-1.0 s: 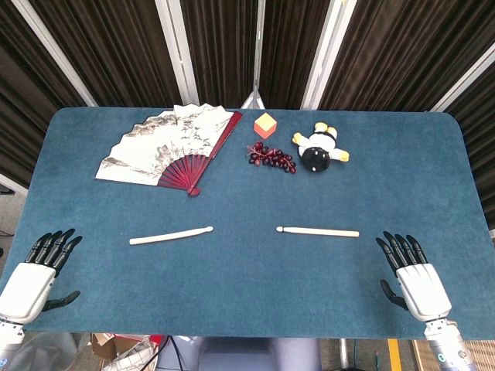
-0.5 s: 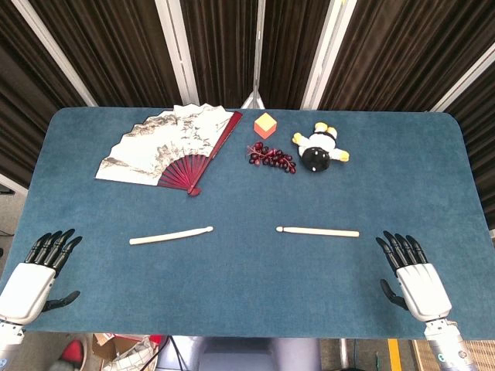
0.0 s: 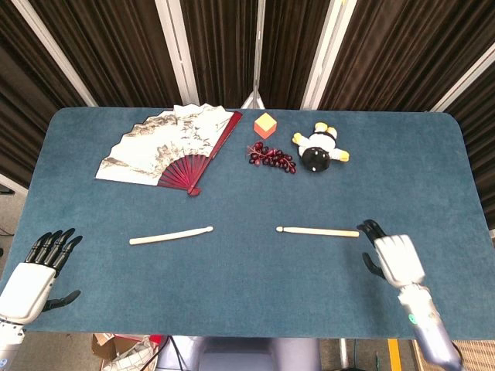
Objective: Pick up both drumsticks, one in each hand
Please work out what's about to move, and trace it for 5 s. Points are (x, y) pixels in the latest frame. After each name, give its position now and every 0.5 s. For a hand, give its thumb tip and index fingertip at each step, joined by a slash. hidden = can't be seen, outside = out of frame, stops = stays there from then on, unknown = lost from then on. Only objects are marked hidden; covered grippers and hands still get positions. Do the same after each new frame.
wooden drumstick: (318, 231) (318, 231) (318, 231) (319, 233) (317, 231) (316, 224) (320, 224) (321, 226) (322, 226) (320, 224) (310, 218)
wooden drumstick: (171, 236) (171, 236) (171, 236) (171, 236) (171, 236) (171, 236) (171, 236) (171, 236) (171, 235) (175, 230) (200, 215)
left robot hand: (80, 291)/(82, 237) (80, 291)/(81, 236) (80, 290)/(81, 234) (80, 290)/(81, 234) (82, 288)/(84, 232) (95, 271)/(98, 220) (128, 245)/(134, 213) (156, 246)/(161, 224) (160, 247)/(163, 229) (166, 245)/(168, 228) (187, 236)/(192, 215)
right robot hand: (364, 254)/(357, 227) (344, 243)/(339, 225) (335, 241)/(331, 226) (335, 240)/(332, 229) (333, 240)/(332, 230) (331, 236)/(332, 226) (336, 237)/(337, 227) (337, 238)/(337, 228) (337, 238)/(338, 228) (335, 237)/(336, 227) (325, 232)/(327, 221)

